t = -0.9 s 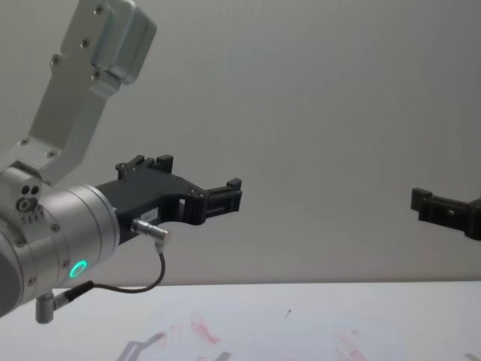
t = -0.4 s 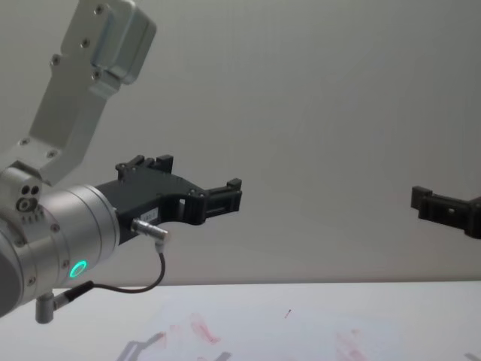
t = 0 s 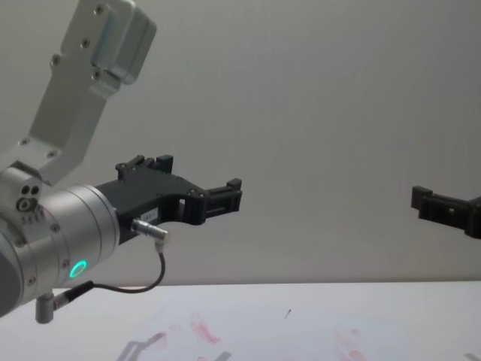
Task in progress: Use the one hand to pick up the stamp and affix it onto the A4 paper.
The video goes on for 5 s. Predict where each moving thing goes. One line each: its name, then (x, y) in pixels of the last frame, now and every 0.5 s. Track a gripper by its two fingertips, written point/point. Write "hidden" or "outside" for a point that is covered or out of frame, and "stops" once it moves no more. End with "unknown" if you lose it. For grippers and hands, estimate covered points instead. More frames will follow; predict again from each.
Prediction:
wooden block stamp: hidden hidden hidden hidden hidden hidden hidden hidden hidden (410, 284) (377, 297)
right gripper: (417, 197)/(479, 176) (417, 197)/(479, 176) (416, 198)/(479, 177) (448, 248)/(479, 227) (476, 295)/(479, 274) outside outside outside outside (398, 291)/(423, 281) (366, 303)/(390, 293)

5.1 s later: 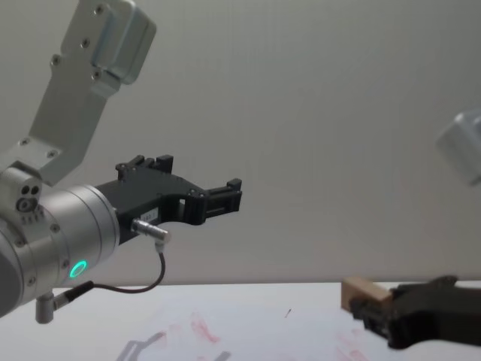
wooden block stamp: (366, 302) (346, 346) (344, 359) (350, 359) (337, 281) (412, 249) (476, 280) hidden hidden (479, 358) (479, 358)
white paper with red marks: (272, 341) (272, 341) (274, 341) (283, 343) (281, 335) stops
right gripper: (355, 307)/(380, 297) (336, 353)/(361, 343) (334, 359)/(359, 359) (341, 359)/(366, 359) (326, 288)/(351, 280) (401, 255)/(426, 248) (471, 288)/(479, 279) outside outside outside outside

